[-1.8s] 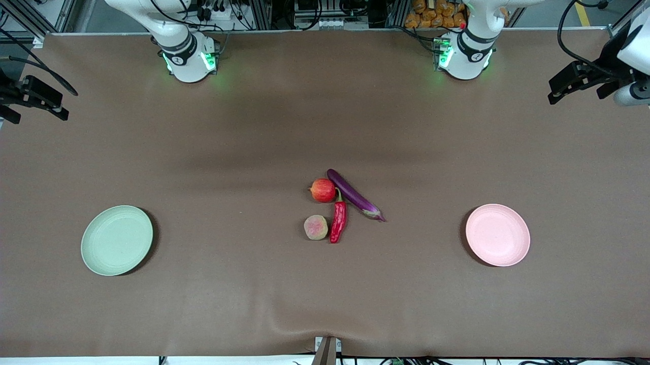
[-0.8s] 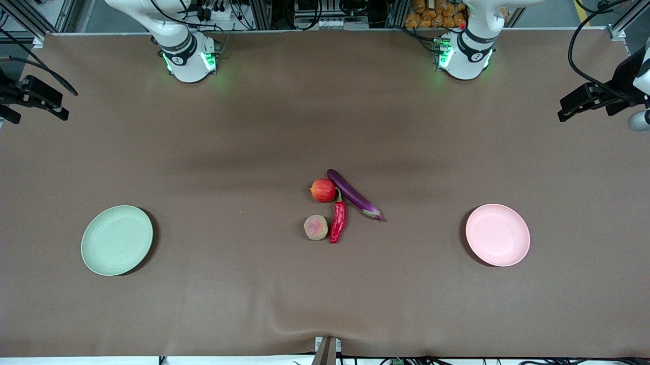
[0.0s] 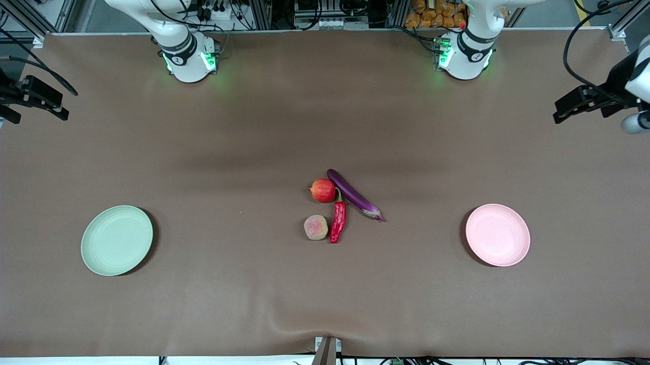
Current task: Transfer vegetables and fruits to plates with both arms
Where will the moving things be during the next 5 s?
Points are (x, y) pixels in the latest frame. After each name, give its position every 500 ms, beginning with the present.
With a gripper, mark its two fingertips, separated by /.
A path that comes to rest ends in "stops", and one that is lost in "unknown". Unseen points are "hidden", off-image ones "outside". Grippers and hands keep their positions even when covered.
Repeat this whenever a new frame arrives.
purple eggplant: (354, 196) (354, 196) (354, 196) (354, 196) (354, 196) (354, 196) (355, 197) (369, 203) (413, 208) (467, 213) (502, 215)
robot's left gripper: (555, 121)/(599, 115) (478, 153)/(515, 141) (400, 188)/(428, 171) (360, 200)/(380, 180) (356, 206)/(372, 185) (352, 210)/(367, 190) (354, 210)/(362, 198) (368, 218)/(375, 211) (410, 221)/(417, 215) (471, 228)/(480, 224) (506, 227)/(516, 225)
robot's right gripper: (22, 120)/(66, 117) (22, 120)/(66, 117) (22, 120)/(66, 117) (22, 120)/(66, 117) (22, 120)/(66, 117) (22, 120)/(66, 117) (22, 120)/(66, 117) (22, 120)/(66, 117) (36, 125)/(79, 120) (129, 178)/(166, 167) (214, 205)/(245, 196)

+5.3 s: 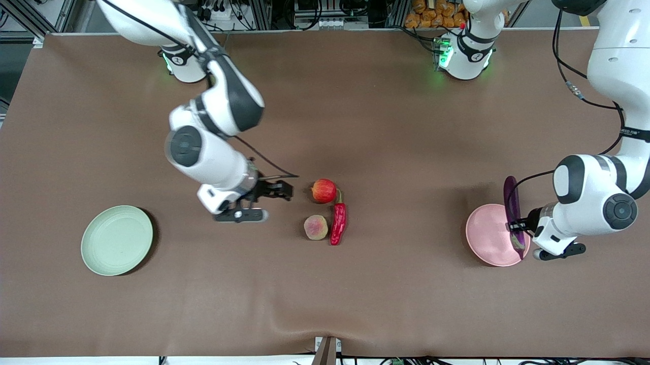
purple eggplant: (513, 216) (510, 222) (504, 224) stops
red pomegranate: (323, 191) (323, 191) (323, 191) (325, 193) (317, 195) (265, 197) (181, 202) (130, 209) (122, 216) stops
robot's left gripper: (509, 228)/(518, 226) (507, 233)/(516, 232) (502, 235)/(520, 231) (502, 239)/(528, 233) (513, 233)/(542, 227) (500, 230)/(529, 225) (455, 221)/(483, 214) (421, 223)/(449, 218) (385, 223)/(411, 217) (370, 225)/(394, 218) (357, 228)/(381, 221)
robot's right gripper: (258, 199)/(288, 197) (293, 194)/(320, 198) (308, 183)/(334, 189) (315, 183)/(334, 187) (313, 185)/(330, 189) (265, 183)/(284, 189) (165, 195)/(186, 199) (96, 203)/(117, 202) (107, 211)/(125, 209) (103, 214)/(129, 212) (91, 221)/(121, 216)

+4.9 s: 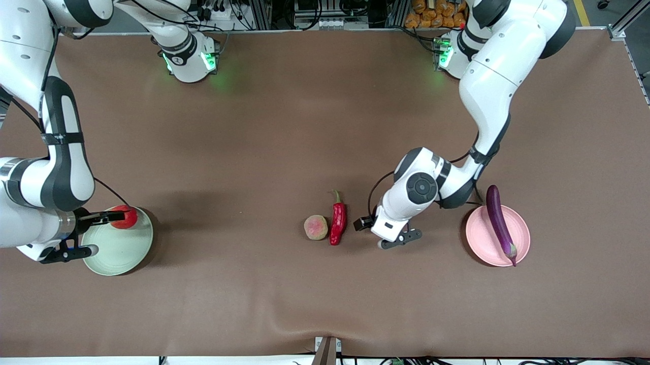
red chili pepper: (338, 220) (338, 220) (368, 226) (416, 235) (464, 245) (488, 240) (492, 238) (484, 236) stops
pale pink-green peach: (316, 227) (316, 227) (316, 227) (316, 227) (316, 227) (316, 227) (316, 227) (316, 227) (291, 223) (221, 221) (173, 227)
robot's left gripper: (360, 228)/(384, 221) (334, 220)/(358, 215) (335, 219)/(351, 216) (375, 238)/(384, 236) (455, 241)/(464, 238) (483, 232)/(491, 229) (481, 232)/(493, 227) (480, 243)/(505, 232) (509, 254)/(539, 243) (544, 224)/(582, 216) (562, 171)/(604, 165)
robot's right gripper: (92, 221)/(121, 216) (94, 223)/(125, 218) (109, 216)/(139, 214) (167, 204)/(192, 212) (245, 209)/(265, 229) (298, 211)/(314, 231) (304, 215)/(318, 235) (312, 217)/(323, 233) (290, 213)/(302, 230) (211, 212)/(230, 224) (137, 223)/(160, 226)

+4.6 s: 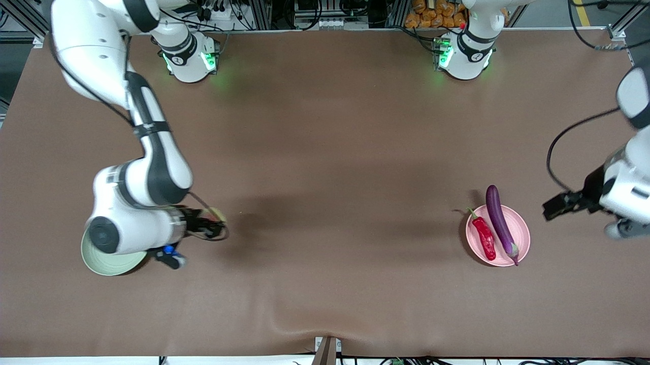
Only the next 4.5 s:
pale pink-green peach: (212, 221) (168, 228) (124, 235) (130, 243) stops
robot's left gripper: (548, 217)/(587, 210) (565, 166)/(607, 160) (568, 126)/(611, 121) (569, 112)/(612, 106) (572, 109)/(615, 102) (561, 112)/(603, 106) (550, 111)/(593, 107) (553, 108)/(596, 103) stops
robot's right gripper: (200, 213)/(220, 223) (129, 223)/(152, 225) (111, 232)/(133, 232) (114, 238)/(137, 238) (104, 241)/(133, 239) (88, 229)/(122, 223) (83, 190)/(124, 186) (46, 148)/(89, 146) (43, 113)/(87, 111) (47, 118)/(91, 116)

